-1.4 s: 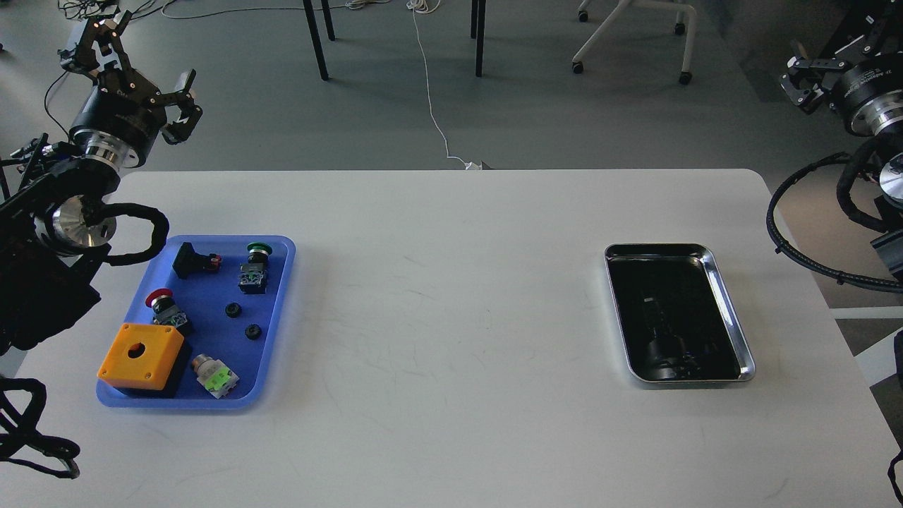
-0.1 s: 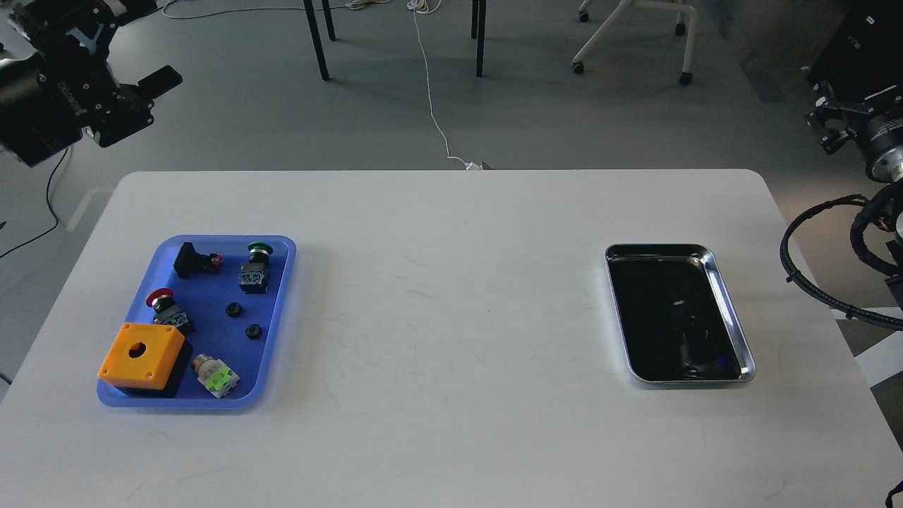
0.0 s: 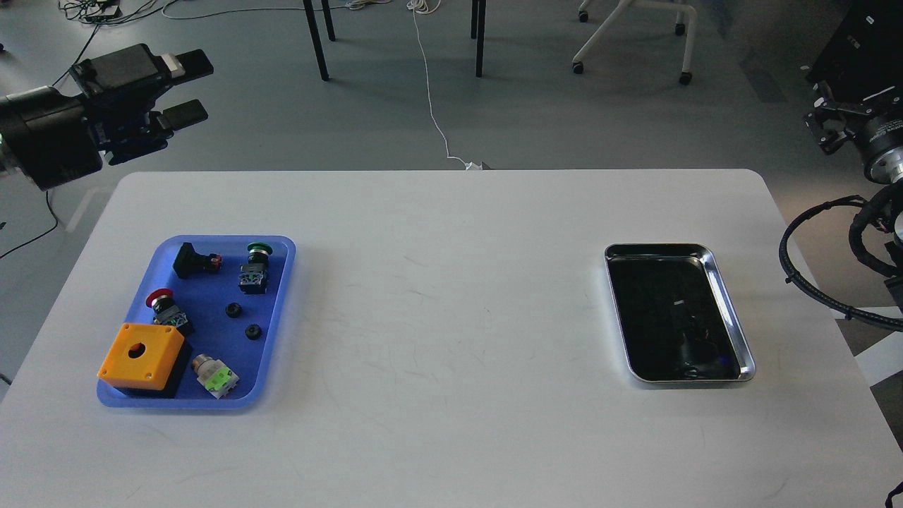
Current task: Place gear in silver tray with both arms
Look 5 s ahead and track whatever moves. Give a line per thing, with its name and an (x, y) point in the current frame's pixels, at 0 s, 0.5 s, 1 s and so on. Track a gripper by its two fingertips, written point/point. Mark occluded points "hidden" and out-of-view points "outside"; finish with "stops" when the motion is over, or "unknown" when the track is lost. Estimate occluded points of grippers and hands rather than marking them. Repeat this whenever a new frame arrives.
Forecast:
robot's left gripper: (198, 50)/(199, 100) (275, 238)/(239, 202) (251, 288)/(231, 266) (236, 323)/(220, 307) (236, 318)/(221, 301) (247, 302)/(233, 285) (241, 311)/(228, 292) (243, 319)/(230, 300) (239, 317)/(227, 301) (238, 319)/(228, 305) (235, 315)/(231, 310)
robot's right gripper: outside/(830, 78) outside/(835, 71) outside/(824, 72) outside/(821, 61) (902, 22)/(820, 62) (902, 24)/(819, 65) (887, 29)/(808, 72) (879, 28)/(801, 70) stops

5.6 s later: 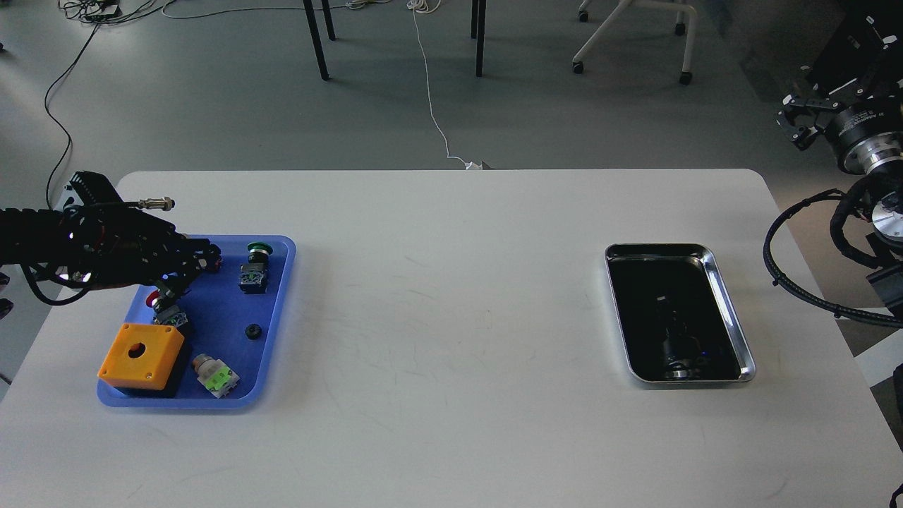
small black gear: (213, 253) (324, 235) (483, 313) (501, 333) (504, 348) (506, 361) (506, 361) (506, 361) (506, 361) (506, 361) hidden
robot's left gripper: (216, 259)/(212, 253) (329, 238)/(327, 231) (487, 322)/(486, 314) (497, 343)/(497, 335) (500, 361)/(499, 349) (509, 373)/(506, 341) (525, 277)/(500, 243) (360, 80)/(345, 120) (146, 7)/(199, 72) outside/(160, 40) outside/(118, 26)
robot's right gripper: (871, 31)/(795, 75) (879, 28)/(802, 73) (900, 51)/(823, 95) outside/(873, 141) outside/(870, 146) outside/(873, 143) outside/(876, 58) outside (405, 16)/(454, 54) (420, 252)/(464, 223) (496, 368)/(523, 330)

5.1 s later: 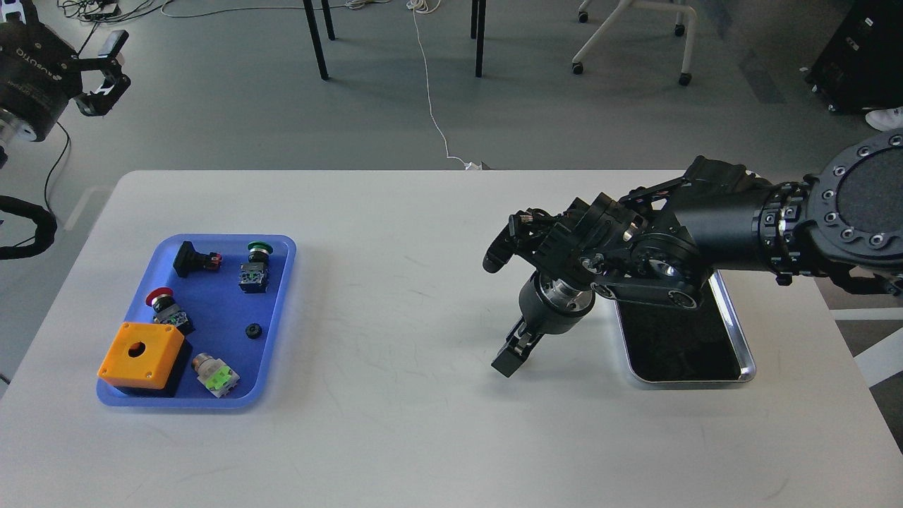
small black gear: hidden hidden (506, 361) (506, 361) (506, 360) (502, 345) (501, 301) (610, 320) (681, 331) (689, 329) (689, 329)
robot's left gripper: outside/(118, 30) outside/(127, 41) outside/(128, 43) outside/(127, 51) outside/(126, 51) outside/(127, 51) outside/(122, 51) outside/(124, 53) outside/(129, 60) outside/(115, 44) (211, 24)/(215, 81)
robot's right gripper: (501, 367)/(527, 330) (500, 377)/(521, 349) (504, 383)/(521, 360) (500, 373)/(515, 352) (502, 370)/(509, 360) (500, 356)/(506, 349) (493, 300)/(498, 291) (644, 296)/(652, 289) (678, 338)/(700, 319) (657, 287)/(699, 261) (605, 92)/(644, 108)

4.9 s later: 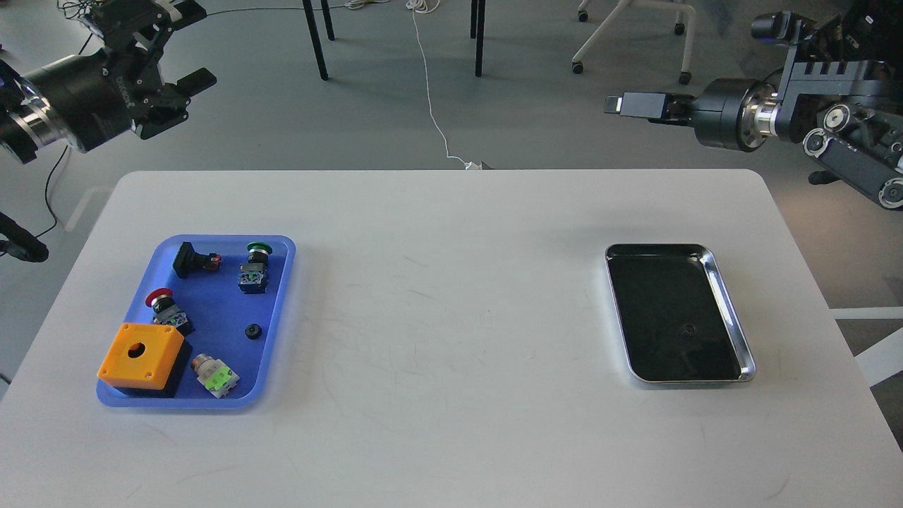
robot's left gripper: outside/(196, 62) (242, 172)/(204, 177) (236, 308)/(205, 286) (246, 331)/(224, 309) (249, 341)/(232, 313) (269, 338)/(255, 311) (264, 336)/(249, 309) (258, 333)/(244, 309) (256, 335)/(246, 317) stops
robot's right gripper: (616, 119)/(661, 121) (622, 19)/(617, 76) (651, 54)/(618, 112) (647, 39)/(609, 100) (654, 28)/(614, 89) (673, 33)/(627, 91) (686, 46)/(638, 102) stops

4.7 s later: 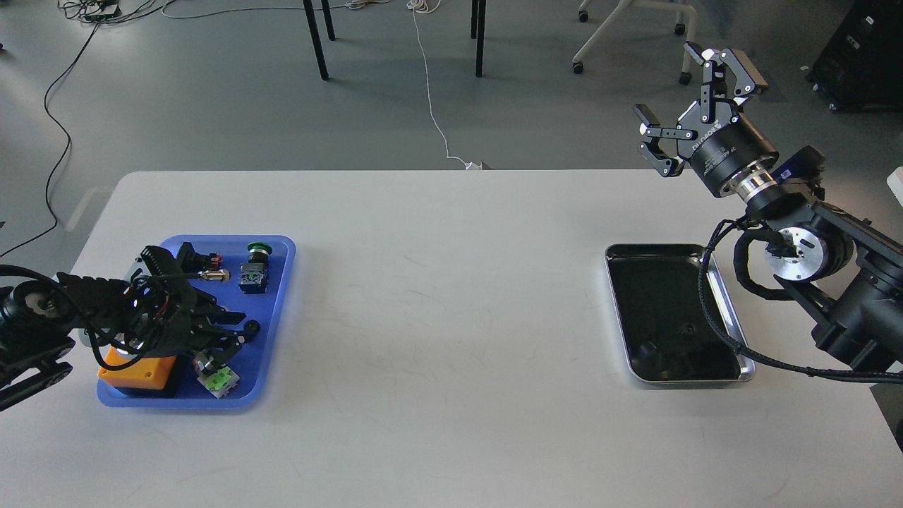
small black gear: (251, 327) (253, 328) (254, 313) (253, 274) (253, 235) (347, 247) (464, 317) (481, 335) stops
robot's left gripper: (254, 335)/(245, 319) (257, 337)/(249, 323) (258, 336)/(252, 326) (254, 327)/(250, 319) (249, 262)/(244, 253) (399, 275)/(397, 266) (482, 328)/(479, 318) (479, 344)/(469, 307) (411, 62)/(385, 86) outside outside/(132, 19)
robot's right gripper: (689, 44)/(641, 100) (690, 44)/(641, 100) (690, 44)/(641, 101) (690, 42)/(641, 98) (702, 36)/(652, 93) (771, 10)/(713, 72) (799, 21)/(741, 84) (794, 25)/(738, 89) outside/(678, 55) (450, 151)/(499, 159) (497, 287)/(531, 261)

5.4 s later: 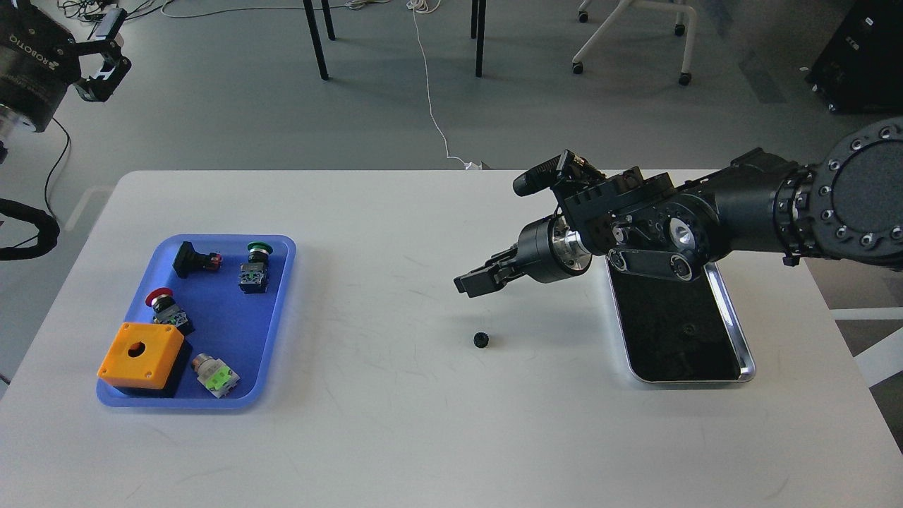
small black gear: (481, 340) hidden hidden hidden (481, 340) (481, 340) (481, 340) (481, 343) (474, 337) (459, 303) (492, 260)
robot's left gripper: outside/(117, 7) outside/(120, 14) outside outside outside outside outside outside outside stops
robot's right gripper: (460, 286)/(496, 266) (462, 327)/(491, 298) (470, 348)/(485, 304) (472, 359)/(482, 321) (476, 366)/(485, 328) (481, 364)/(487, 339) (481, 362)/(486, 338) (479, 354)/(482, 341) (478, 345)/(480, 335) (440, 320)/(442, 309) (561, 239)/(566, 230)

